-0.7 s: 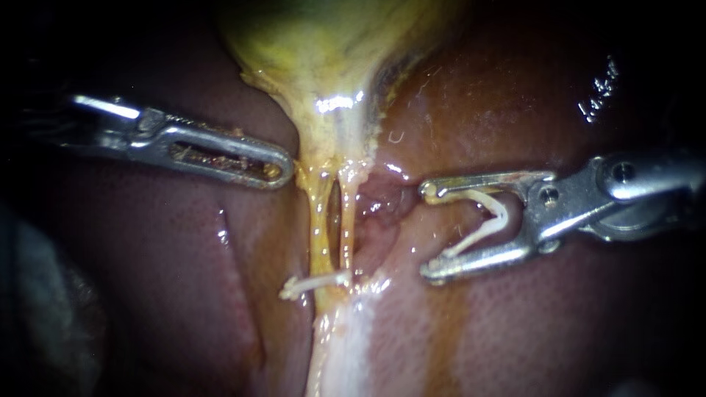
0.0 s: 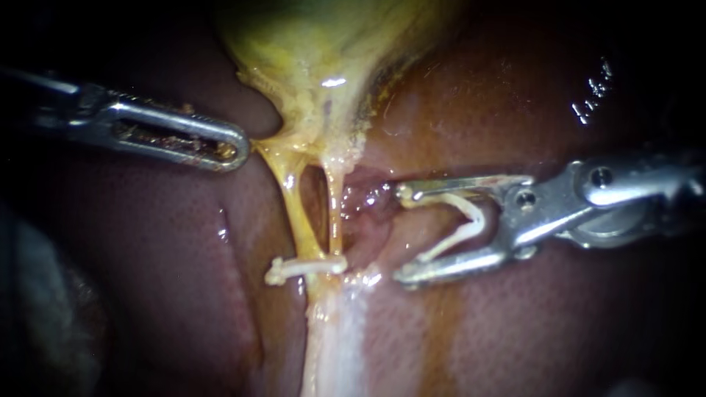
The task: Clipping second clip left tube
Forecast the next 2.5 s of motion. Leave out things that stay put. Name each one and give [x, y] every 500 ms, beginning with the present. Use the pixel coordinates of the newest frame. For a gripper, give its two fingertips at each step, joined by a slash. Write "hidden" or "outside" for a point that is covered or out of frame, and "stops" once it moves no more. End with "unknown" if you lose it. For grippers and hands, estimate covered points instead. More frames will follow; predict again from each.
white surgical clip: [445, 232] [355, 254] [346, 255] [322, 268] [299, 278] [303, 281]
right gripper: [396, 192]/[394, 278] [314, 221]/[300, 296] [314, 225]/[295, 292] [291, 240]/[274, 304] [259, 254]/[248, 313] [254, 263]/[247, 309]

